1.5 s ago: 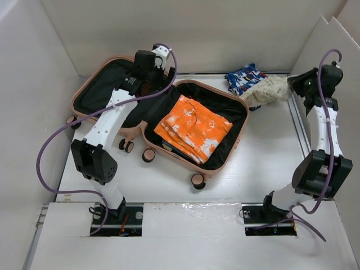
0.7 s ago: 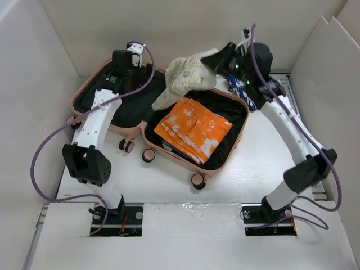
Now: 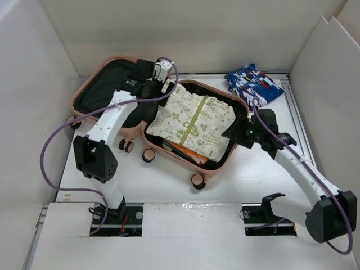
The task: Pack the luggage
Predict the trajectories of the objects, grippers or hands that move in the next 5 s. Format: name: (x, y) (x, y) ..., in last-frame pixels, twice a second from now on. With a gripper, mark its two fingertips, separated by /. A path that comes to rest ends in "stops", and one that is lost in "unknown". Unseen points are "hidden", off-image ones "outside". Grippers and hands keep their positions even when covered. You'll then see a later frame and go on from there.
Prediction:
blue patterned garment: (253, 87) (253, 87) (253, 87) (252, 87) (252, 86) (252, 84) (251, 80) (222, 70) (198, 92) (200, 112) (200, 121)
robot's left gripper: (148, 91)/(166, 100) (162, 99)/(174, 106) (163, 96)/(177, 105) (151, 74)/(169, 85) (146, 80)/(164, 91) (144, 82)/(162, 91) (138, 90)/(157, 98) (133, 92)/(153, 100) (129, 92)/(149, 99) (141, 92)/(160, 102) (165, 97)/(180, 108)
robot's right gripper: (222, 134)/(233, 141) (224, 121)/(225, 121) (231, 100)/(244, 102) (256, 98)/(268, 108) (256, 93)/(264, 105) (258, 97)/(259, 99) (264, 73)/(264, 75) (232, 56)/(233, 58) (211, 100)/(211, 101) (225, 128)/(236, 134) (229, 116)/(230, 116)

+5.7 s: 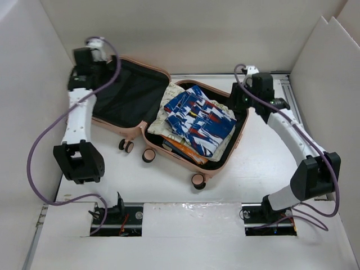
pink hard-shell suitcase: (160, 116) (160, 116) (160, 116) (160, 116) (163, 109) (185, 108) (200, 124) (200, 124) (184, 120) (160, 114) (160, 114)
robot's left gripper: (101, 76)/(122, 75) (70, 102)/(88, 95) (65, 110)/(79, 104) (75, 104)/(77, 103) (71, 68)/(75, 68) (170, 63)/(173, 66) (226, 132)/(230, 158) (146, 86)/(160, 95) (126, 121)/(136, 124) (116, 106)/(126, 125) (176, 140)/(163, 162)
robot's right gripper: (227, 102)/(234, 101) (235, 99)/(247, 98) (234, 103)/(244, 103) (233, 105)/(236, 105) (232, 107)/(233, 107) (253, 104)/(262, 104) (261, 128)/(274, 132) (250, 134)/(262, 137) (231, 106)/(242, 106) (190, 80)/(198, 76) (235, 96)/(245, 93)

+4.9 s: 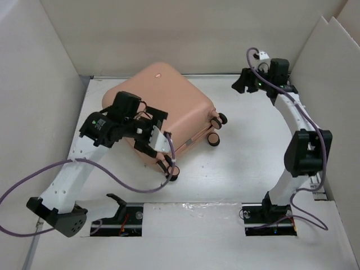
pink hard-shell suitcase: (160, 114) (160, 114) (160, 113) (153, 108) (148, 106) stops
robot's left gripper: (165, 119)/(157, 144) (179, 153)/(162, 171) (170, 154)/(165, 160) (182, 139)/(179, 149) (200, 115)/(203, 124) (203, 114)/(206, 122) (203, 113)/(207, 121) stops
robot's right gripper: (230, 86)/(240, 83) (239, 122)/(249, 119) (236, 129)/(246, 128) (211, 115)/(218, 114) (212, 95)/(219, 94) (198, 149)/(201, 146) (183, 146)/(189, 141) (184, 143)/(189, 140) (186, 141)/(186, 141) (182, 143)/(188, 138) (185, 138)/(189, 136)

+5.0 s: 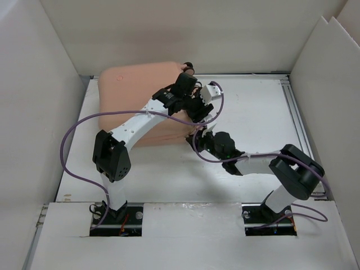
robot's left gripper: (203, 110)/(207, 118) (203, 110)/(206, 118) (203, 110)/(207, 118) (203, 109)/(207, 117) (203, 109)/(207, 117) (203, 109)/(206, 117) (203, 109)/(206, 117) (202, 110)/(205, 118) (201, 112)/(203, 120) (199, 97)/(206, 118) (204, 105)/(209, 124)
robot's right gripper: (186, 137)/(188, 136) (180, 138)/(187, 134) (180, 139)/(189, 133) (184, 134)/(189, 131) (181, 140)/(190, 136) (182, 137)/(190, 134) (186, 136)/(186, 136) (192, 133)/(192, 133) (193, 132)/(193, 132) (194, 129)/(194, 129) (195, 128)/(195, 128)

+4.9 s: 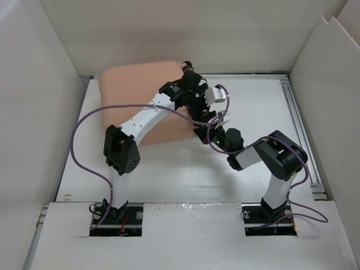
pink hard-shell suitcase: (148, 103) (148, 102) (150, 103) (151, 102) (157, 102) (162, 105) (163, 107) (163, 107) (168, 106) stops
robot's left gripper: (202, 105)/(207, 123) (206, 108)/(208, 116) (204, 112)/(205, 121) (199, 123)/(197, 133) (192, 136)/(188, 145) (183, 146)/(179, 157) (175, 139)/(173, 159) (111, 123)/(119, 123) (114, 121)/(126, 120) (113, 107)/(133, 118) (128, 132)/(145, 145)
robot's right gripper: (195, 129)/(195, 129) (195, 128)/(195, 128) (197, 127)/(197, 127) (196, 125)/(196, 125) (202, 120)/(202, 120) (257, 97)/(257, 97) (231, 83)/(231, 83) (205, 89)/(205, 89) (213, 105)/(213, 105) (216, 122)/(223, 119) (210, 137)/(220, 133)

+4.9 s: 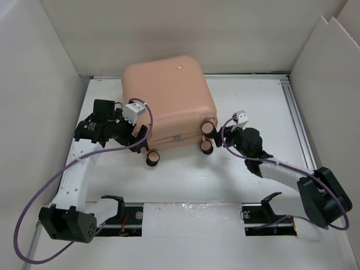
robot's left gripper: (128, 132)/(145, 145) (135, 131)/(152, 145) (130, 133)/(148, 144) (132, 137)/(142, 142) (133, 137)/(142, 142) (133, 136)/(143, 141) stops
robot's right gripper: (211, 133)/(221, 130) (206, 141)/(216, 138) (199, 143)/(207, 140) (202, 139)/(202, 139) (201, 141)/(201, 141) (192, 151)/(196, 146) (191, 143)/(203, 136) (197, 143)/(208, 137) (200, 138)/(206, 136) (202, 136)/(203, 135) (203, 134)/(204, 134)

